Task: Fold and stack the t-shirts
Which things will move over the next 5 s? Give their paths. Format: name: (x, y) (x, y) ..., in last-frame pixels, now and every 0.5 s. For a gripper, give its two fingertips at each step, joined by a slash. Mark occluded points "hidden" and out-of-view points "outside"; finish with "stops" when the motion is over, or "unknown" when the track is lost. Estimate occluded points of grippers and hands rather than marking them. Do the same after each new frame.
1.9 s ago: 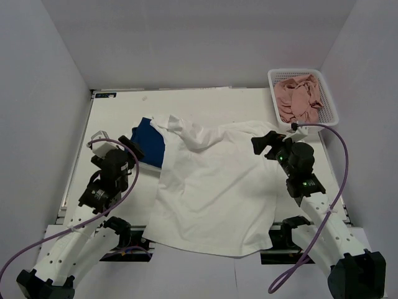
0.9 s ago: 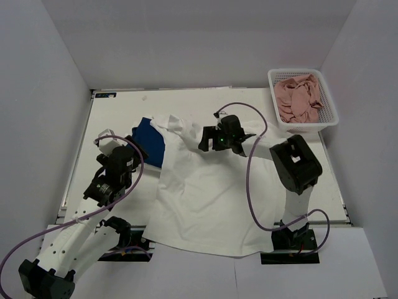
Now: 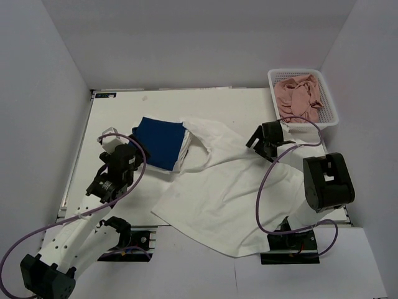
white t-shirt: (239, 186) (240, 186) (241, 186) (241, 186) (241, 186) (241, 186) (241, 185) (241, 184) (232, 174) (218, 168) (213, 167)
stack of folded blue and white t-shirts: (159, 145) (158, 144) (157, 144) (143, 131) (119, 109) (114, 104) stops
robot's left gripper: (125, 157)/(144, 146) (139, 152)/(158, 144) (151, 146)/(169, 140) (127, 132)/(142, 122) (108, 106)/(123, 98) (110, 96)/(127, 87) (157, 150)/(170, 143) (179, 192)/(195, 187) (167, 162)/(184, 154) (145, 124)/(161, 118) (153, 128)/(170, 124)
robot's right gripper: (249, 145)/(264, 155) (252, 149)/(268, 158) (244, 150)/(260, 156) (246, 149)/(262, 155) (247, 148)/(264, 154) (247, 149)/(264, 153) (238, 143)/(254, 145) (229, 138)/(244, 141) (229, 135)/(245, 138) (230, 138)/(244, 145) (241, 138)/(258, 143)

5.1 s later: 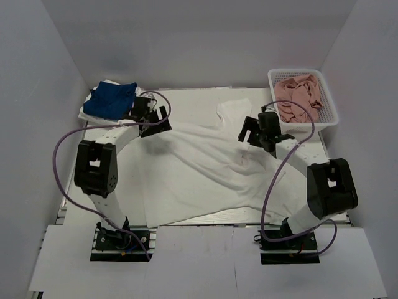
white t-shirt: (213, 167) (211, 164) (210, 156) (211, 147) (211, 147) (208, 149) (202, 155) (199, 158) (199, 159) (201, 159) (202, 160)
robot's left gripper: (153, 133)/(171, 128) (151, 147)/(168, 142) (160, 117)/(176, 113) (160, 115)/(176, 112) (164, 132)/(180, 129) (162, 149)/(178, 143) (147, 166)/(164, 159) (162, 138)/(178, 131) (167, 144)/(182, 137) stops
robot's right gripper: (239, 136)/(256, 141) (227, 126)/(243, 130) (240, 114)/(255, 119) (243, 101)/(258, 104) (244, 129)/(262, 130) (265, 154)/(283, 159) (258, 153)/(275, 157) (258, 160)/(259, 160) (261, 155)/(261, 155) (281, 173)/(281, 173) (275, 166)/(284, 171)

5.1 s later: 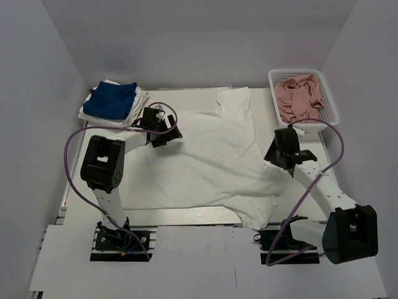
robot's left gripper: (166, 143)/(181, 137) (165, 143)/(181, 137) (165, 142)/(180, 136) (164, 141)/(180, 135) (163, 141)/(179, 135) (163, 140)/(179, 135) (162, 139)/(178, 134) (161, 137)/(177, 133) (161, 137)/(177, 133) (157, 138)/(174, 133) (155, 139)/(172, 134)
robot's right gripper: (268, 157)/(278, 161) (248, 129)/(255, 130) (236, 131)/(236, 131) (221, 139)/(233, 139) (234, 125)/(246, 127) (245, 126)/(246, 126) (251, 106)/(251, 106) (244, 111)/(261, 110) (241, 123)/(258, 127) (242, 129)/(257, 135) (250, 129)/(264, 137)

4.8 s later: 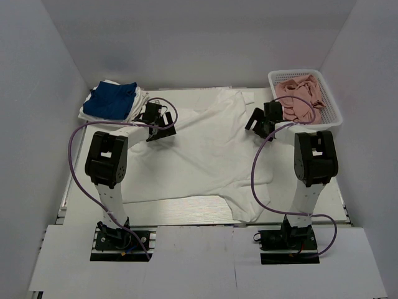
white t-shirt: (201, 154) (197, 155) (195, 156) (195, 157) (196, 160) (196, 160) (197, 157) (197, 156) (196, 159) (196, 163) (197, 163)
robot's left gripper: (156, 138)/(173, 134) (152, 141)/(169, 137) (142, 147)/(159, 142) (142, 147)/(159, 142) (143, 146)/(161, 142) (154, 129)/(171, 126) (172, 122)/(188, 121) (170, 122)/(186, 121) (161, 132)/(178, 129) (157, 138)/(174, 134) (155, 138)/(172, 134)
robot's right gripper: (248, 128)/(262, 136) (249, 131)/(264, 137) (242, 133)/(259, 131) (245, 138)/(263, 138) (256, 149)/(273, 153) (245, 125)/(261, 126) (239, 120)/(239, 120) (243, 106)/(243, 106) (207, 133)/(208, 133) (201, 149)/(213, 147) (218, 133)/(228, 126)

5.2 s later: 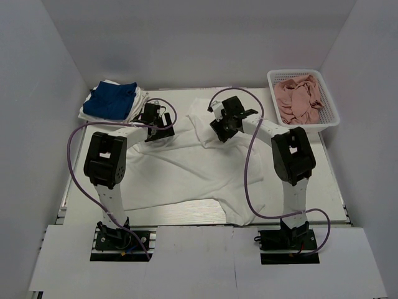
robot's right gripper: (219, 139)/(227, 133) (219, 143)/(223, 138) (225, 142)/(226, 142) (251, 125)/(251, 125) (252, 125)/(264, 126) (223, 110)/(238, 109) (199, 109)/(212, 108) (200, 107)/(215, 105) (193, 115)/(209, 112) (206, 120)/(222, 118) (221, 107)/(236, 108)

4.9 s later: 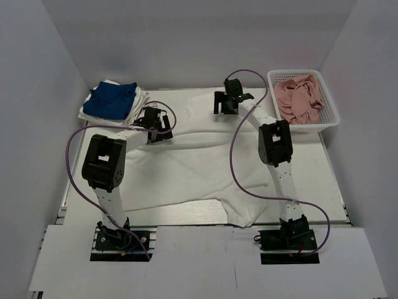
white t-shirt: (200, 161) (200, 158) (200, 158) (200, 158) (205, 159) (205, 159) (206, 154) (207, 141) (208, 133) stops
robot's left gripper: (151, 140)/(168, 136) (148, 140)/(166, 136) (143, 141)/(161, 135) (136, 171)/(153, 162) (135, 172)/(153, 163) (142, 151)/(159, 142) (153, 132)/(169, 125) (157, 114)/(172, 107) (144, 136)/(162, 127) (136, 176)/(152, 164) (137, 178)/(152, 166)
robot's right gripper: (217, 112)/(233, 113) (232, 96)/(247, 99) (232, 105)/(249, 106) (237, 139)/(254, 141) (257, 146)/(274, 152) (245, 136)/(262, 139) (244, 135)/(261, 138) (240, 113)/(256, 115) (217, 132)/(235, 127) (216, 183)/(233, 177) (235, 184)/(235, 184)

